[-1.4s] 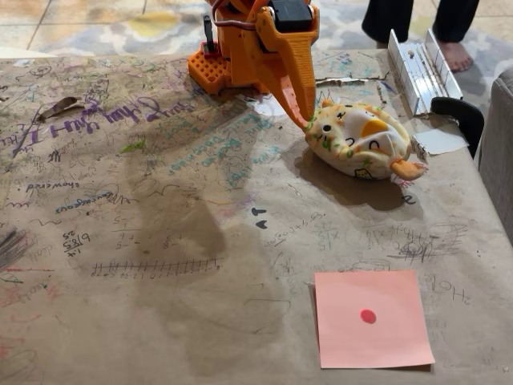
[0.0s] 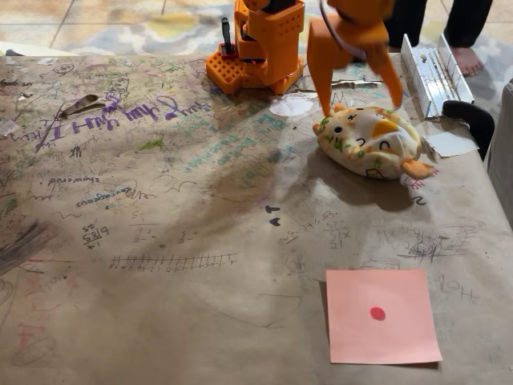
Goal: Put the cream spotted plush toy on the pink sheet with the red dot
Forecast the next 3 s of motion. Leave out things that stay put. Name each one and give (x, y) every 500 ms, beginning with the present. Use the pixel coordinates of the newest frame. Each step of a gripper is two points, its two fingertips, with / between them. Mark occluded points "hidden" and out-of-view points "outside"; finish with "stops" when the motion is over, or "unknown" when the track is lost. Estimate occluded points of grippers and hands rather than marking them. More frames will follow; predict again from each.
cream spotted plush toy: (371, 142) (358, 82) (346, 22) hidden (277, 2) (313, 100) (373, 264)
orange robot gripper: (327, 115)/(398, 107) outside outside outside outside outside (346, 156)/(366, 154)

